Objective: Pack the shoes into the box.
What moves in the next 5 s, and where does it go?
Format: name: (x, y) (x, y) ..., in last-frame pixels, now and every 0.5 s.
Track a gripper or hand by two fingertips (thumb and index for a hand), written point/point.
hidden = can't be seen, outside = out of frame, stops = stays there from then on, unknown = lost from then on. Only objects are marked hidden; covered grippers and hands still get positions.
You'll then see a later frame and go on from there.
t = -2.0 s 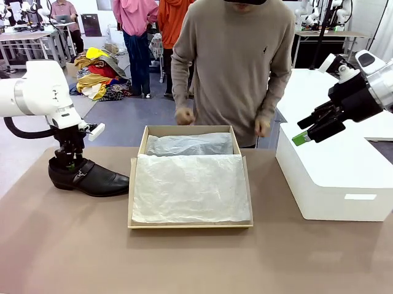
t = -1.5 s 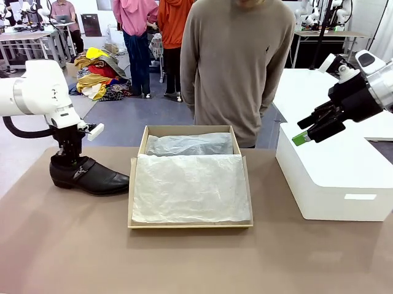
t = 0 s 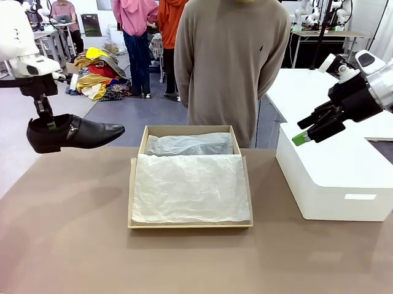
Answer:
black leather shoe: (72, 133) (77, 127) (79, 131) (84, 119) (95, 115) (97, 114) (103, 113) (117, 108) (134, 108) (138, 110) (149, 111)
robot's left gripper: (54, 131)/(54, 131) (58, 127)/(58, 126) (60, 130)/(59, 130) (68, 121)/(67, 121) (81, 116)/(80, 115) (83, 117)/(82, 117) (87, 116)/(86, 116) (109, 112)/(108, 112) (133, 112)/(132, 113) (137, 114)/(136, 114) (140, 115)/(139, 116)

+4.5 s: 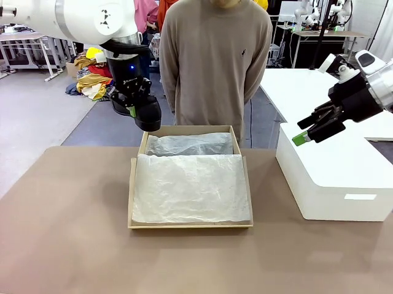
black leather shoe: (138, 110) (149, 111) (161, 112) (170, 117) (172, 118) (174, 121) (182, 129) (192, 136) (192, 138) (191, 139) (192, 142)
robot's left gripper: (137, 114)/(136, 114) (140, 115)/(139, 116) (167, 116)/(166, 117) (183, 122)/(183, 123) (184, 123)/(183, 124) (188, 125)/(188, 126) (200, 134)/(199, 135) (212, 140)/(212, 141) (212, 140)/(212, 141) (211, 142)/(211, 142) (211, 146)/(211, 147)

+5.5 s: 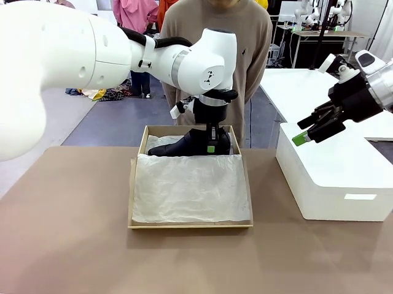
black leather shoe: (192, 146) (193, 151) (192, 158) stops
robot's left gripper: (212, 150)/(212, 151) (214, 154)/(214, 154) (215, 149)/(215, 154) (214, 126)/(215, 139) (213, 119)/(213, 135) (213, 120)/(214, 136) (213, 120)/(214, 136) (213, 120)/(214, 136) (214, 117)/(212, 132) (195, 105)/(176, 115) (171, 101)/(140, 104)

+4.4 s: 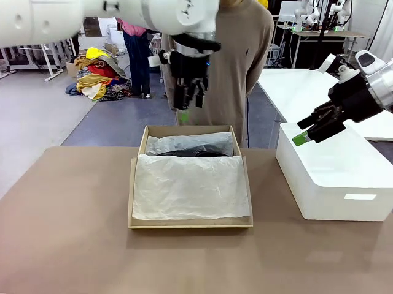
black leather shoe: (192, 160) (192, 160) (192, 160) (192, 157) (192, 154) (192, 150) (191, 151) (191, 157) stops
hand on the left: outside outside (184, 117)/(180, 121) (181, 122)/(179, 128) (177, 131)/(177, 139) (172, 140)/(175, 150) (172, 143)/(175, 154) (173, 145)/(174, 158) (176, 145)/(174, 158) (185, 137)/(187, 153) (200, 188)/(200, 212)
hand on the right: outside outside (228, 116)/(230, 121) (224, 120)/(225, 126) (217, 128)/(217, 135) (210, 136)/(208, 143) (208, 142)/(206, 150) (206, 146)/(204, 155) (201, 133)/(199, 144) (206, 146)/(206, 151) (200, 146)/(206, 154)
robot's left gripper: (200, 107)/(186, 119) (174, 101)/(144, 106) (173, 99)/(141, 101) (171, 101)/(139, 102) (146, 93)/(116, 89) (75, 92)/(65, 82) (58, 97)/(67, 85) (58, 96)/(67, 85) (64, 101)/(75, 91) (72, 111)/(88, 101) (77, 112)/(84, 108)

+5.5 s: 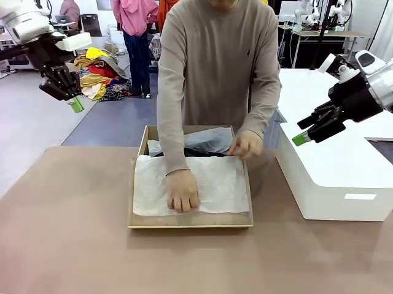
white tissue paper sheet: (191, 184) (191, 162) (190, 140) (190, 142) (190, 148) stops
hand on the left: (198, 203)/(195, 208) (194, 163)/(193, 170) (190, 124)/(190, 132) (183, 127)/(177, 134) (178, 124)/(169, 132) (183, 109)/(177, 118) (190, 114)/(187, 120) (195, 118)/(193, 122) outside outside outside
hand on the right: (228, 154)/(235, 154) (223, 134)/(225, 137) (218, 115)/(216, 120) (209, 115)/(213, 127) (207, 114)/(215, 131) (221, 112)/(226, 128) (244, 128)/(248, 136) (258, 138)/(260, 142) outside outside outside
robot's left gripper: (80, 110)/(81, 110) (81, 110)/(81, 110) (83, 115)/(83, 114) (88, 130)/(88, 129) (91, 142)/(91, 142) (91, 141)/(91, 141) (93, 147)/(94, 147) (104, 163)/(104, 163) (109, 167)/(109, 167) (108, 167)/(108, 167) (115, 173)/(116, 173)

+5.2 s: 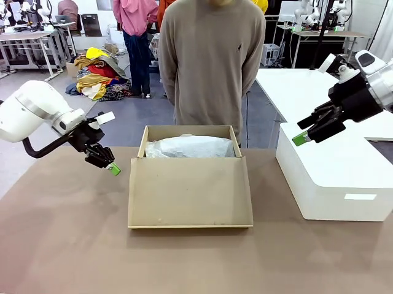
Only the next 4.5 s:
cardboard shoebox with hinged lid: (190, 178) (190, 178) (190, 178) (190, 178) (190, 178) (190, 178) (191, 177) (191, 173) (192, 164) (193, 154)
robot's left gripper: (119, 173)/(119, 173) (124, 176)/(124, 176) (130, 182)/(130, 182) (136, 184)/(136, 184) (141, 187)/(141, 187) (142, 189)/(142, 189) (139, 191)/(139, 191) (139, 185)/(139, 185) (143, 172)/(143, 172) (144, 156)/(144, 156)

